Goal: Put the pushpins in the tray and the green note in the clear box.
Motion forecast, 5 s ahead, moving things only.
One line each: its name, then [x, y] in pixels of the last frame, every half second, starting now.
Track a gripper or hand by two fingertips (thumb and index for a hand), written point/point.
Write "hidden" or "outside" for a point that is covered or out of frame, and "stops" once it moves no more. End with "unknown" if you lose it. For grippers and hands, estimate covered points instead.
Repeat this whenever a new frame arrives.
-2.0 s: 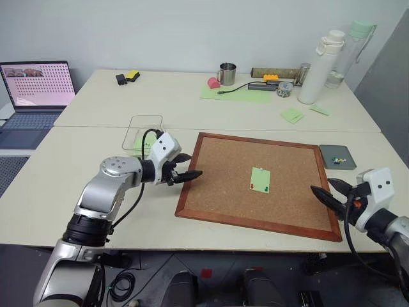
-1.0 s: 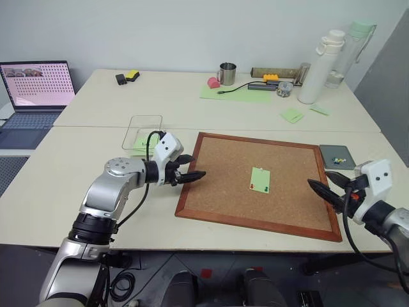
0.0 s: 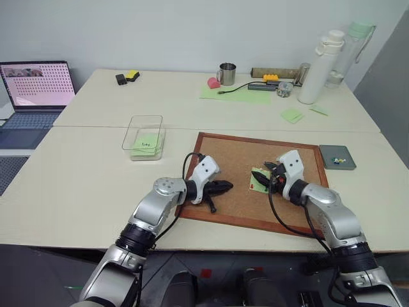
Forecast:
white pushpin: [261, 169] [259, 169] hidden hidden hidden hidden hidden [327, 153] [327, 153] [327, 153] hidden
right gripper: [251, 171]/[264, 163] [252, 169]/[258, 166] [259, 169]/[260, 167] [268, 159]/[269, 157] [321, 152]/[323, 150] [325, 153]/[328, 150] [305, 160]/[312, 155] [259, 181]/[268, 172] [254, 187]/[262, 180] [258, 184]/[259, 181] [282, 169]/[285, 167]

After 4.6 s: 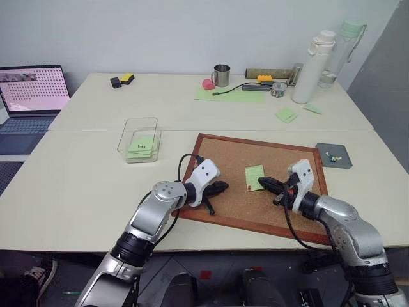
green note: [256, 178] [255, 179] [254, 180] [254, 180] [255, 180] [255, 180] [255, 177] [257, 169] [257, 158] [250, 150] [239, 149]
left gripper: [229, 186]/[228, 184] [227, 187]/[225, 185] [225, 187]/[223, 185] [224, 187]/[223, 185] [224, 187]/[223, 185] [224, 187]/[222, 185] [224, 187]/[222, 185] [226, 180]/[225, 178] [233, 152]/[232, 150] [237, 143]/[234, 141] [242, 139]/[239, 137]
right gripper: [258, 180]/[259, 178] [289, 167]/[291, 164] [320, 154]/[322, 150] [297, 149]/[309, 142] [239, 183]/[249, 171] [239, 188]/[247, 181] [243, 180]/[247, 177] [246, 171]/[248, 169] [248, 167]/[249, 164] [240, 161]/[241, 158] [228, 164]/[230, 161]
human hand: outside outside [0, 146]/[8, 141] [0, 144]/[9, 139] [0, 141]/[8, 135] [18, 130]/[27, 123] [30, 121]/[41, 114] [24, 122]/[33, 114] [0, 136]/[8, 130] [2, 121]/[13, 116] [2, 126]/[12, 120]

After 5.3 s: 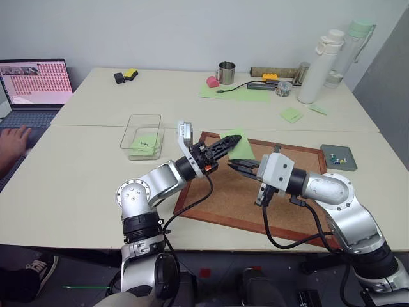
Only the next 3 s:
green note: [237, 145] [235, 154] [247, 155] [267, 159] [271, 158] [189, 146] [151, 141]
left gripper: [242, 137]/[240, 136] [240, 147]/[238, 146] [254, 150]/[253, 148] [274, 161]/[272, 159] [278, 162]/[277, 160] [194, 143]/[187, 142] [155, 138]/[139, 134]
right gripper: [227, 164]/[229, 161] [229, 155]/[231, 152] [297, 122]/[299, 120] [323, 141]/[325, 138] [338, 148]/[343, 143] [279, 156]/[288, 146] [247, 164]/[258, 152]

